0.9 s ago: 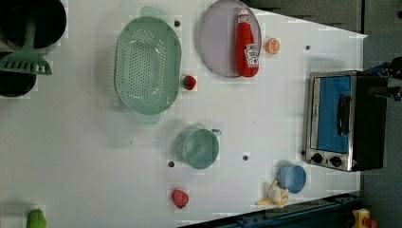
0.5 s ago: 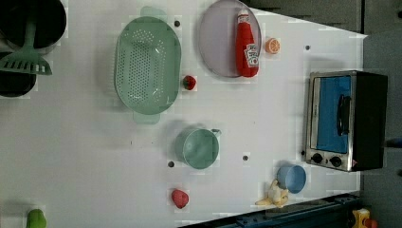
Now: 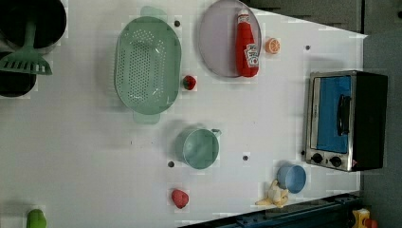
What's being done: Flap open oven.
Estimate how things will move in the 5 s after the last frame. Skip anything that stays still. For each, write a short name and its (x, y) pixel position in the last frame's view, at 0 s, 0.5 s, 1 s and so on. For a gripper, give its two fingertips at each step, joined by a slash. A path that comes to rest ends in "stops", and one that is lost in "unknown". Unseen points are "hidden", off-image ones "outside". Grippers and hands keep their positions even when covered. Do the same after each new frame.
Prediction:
blue oven door with black handle: (332, 115) (332, 115) (332, 115) (332, 115) (332, 115) (332, 115) (332, 115) (332, 115) (327, 114) (310, 113) (298, 112)
black robot gripper: outside outside (390, 146)/(390, 152) (389, 134)/(389, 138) (368, 119)/(368, 123) (353, 118)/(353, 123) (347, 117)/(347, 121) (341, 115)/(341, 120) (327, 116)/(327, 120) (299, 115)/(299, 120) (284, 115)/(284, 119)

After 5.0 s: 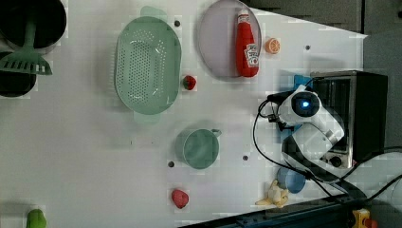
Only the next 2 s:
black robot gripper: (283, 116)/(283, 120) (290, 102)/(292, 107) (325, 94)/(327, 99) (383, 110)/(384, 114) (395, 109)/(395, 113)

